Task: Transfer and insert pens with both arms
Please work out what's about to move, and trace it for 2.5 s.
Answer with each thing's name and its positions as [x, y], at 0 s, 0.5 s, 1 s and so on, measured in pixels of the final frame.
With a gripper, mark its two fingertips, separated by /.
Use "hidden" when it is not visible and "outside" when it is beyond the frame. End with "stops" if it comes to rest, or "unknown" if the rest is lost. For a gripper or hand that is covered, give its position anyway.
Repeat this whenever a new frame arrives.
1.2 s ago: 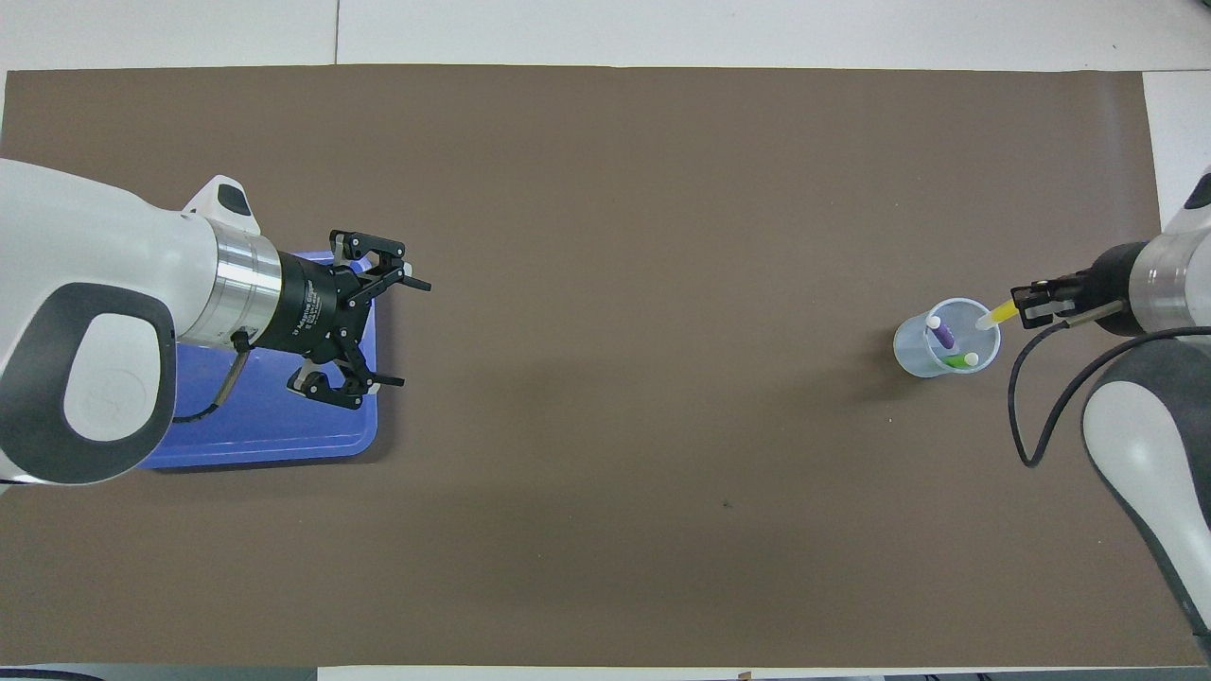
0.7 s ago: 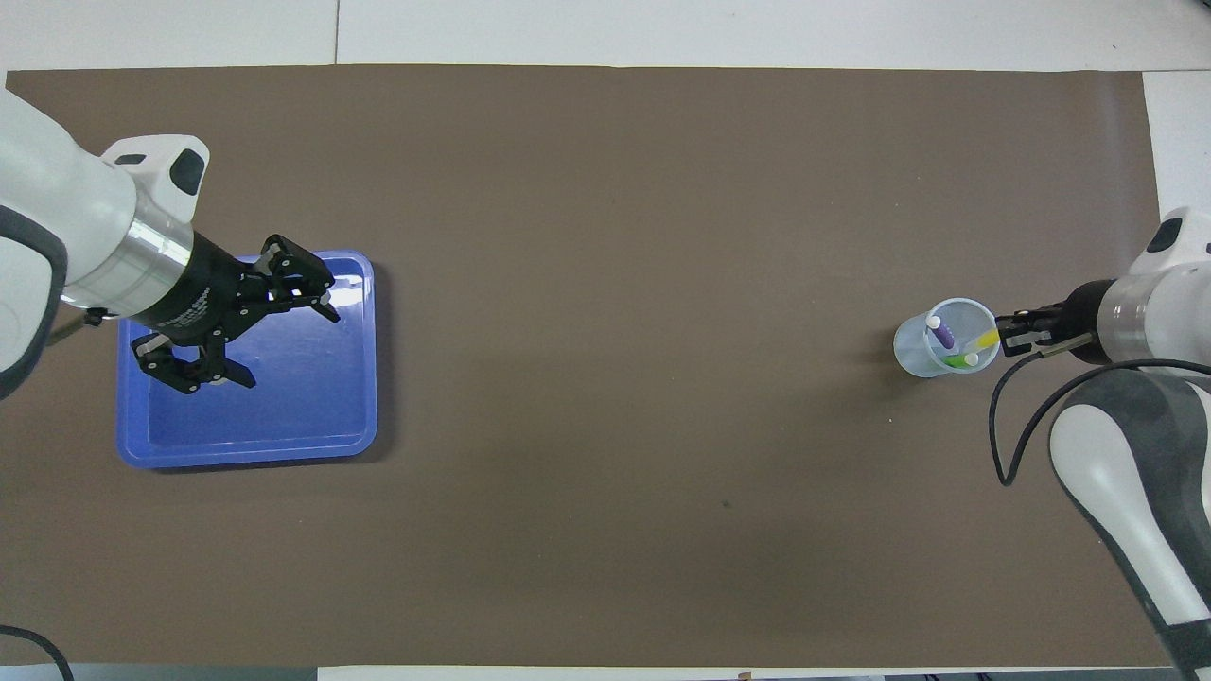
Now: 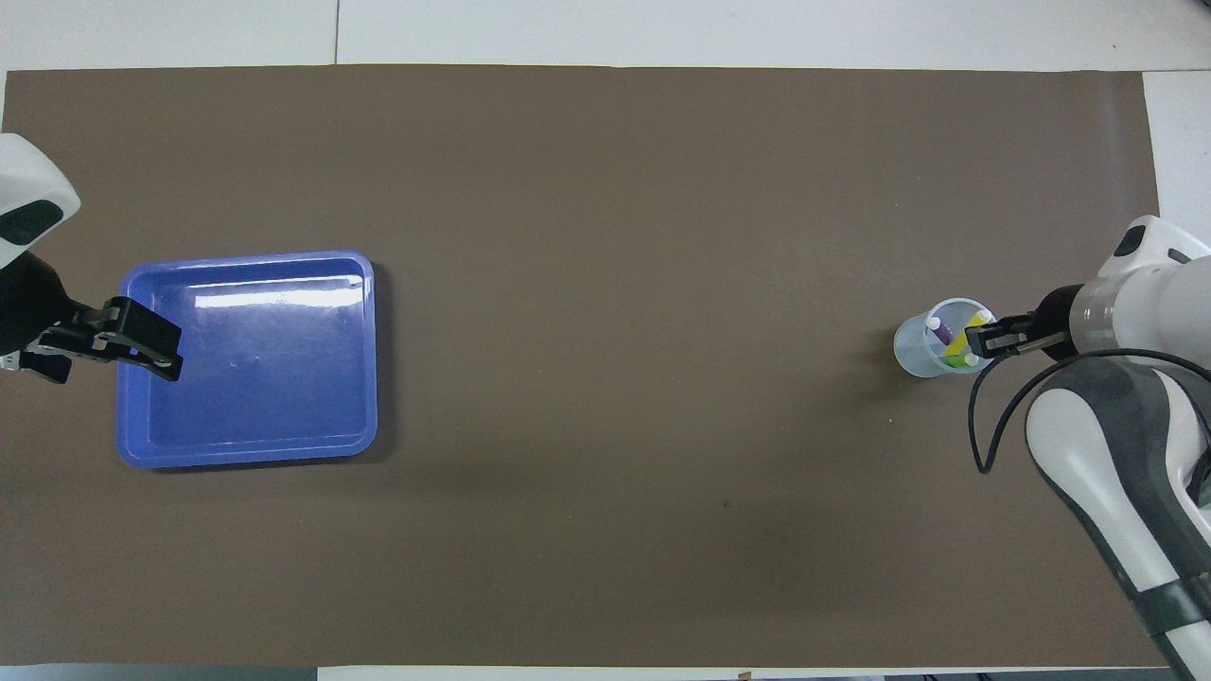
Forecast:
robot's left gripper: [166, 370]/[60, 371] [162, 365]/[60, 362] [175, 346]/[72, 352] [191, 315]/[87, 329] [211, 323]/[110, 336] [184, 320]/[81, 333]
robot's right gripper: [1004, 327]/[972, 336] [1054, 289]/[977, 306] [1138, 259]/[1045, 268] [1197, 268]/[1092, 271] [1203, 307]/[1097, 307] [1201, 295]/[1094, 294]

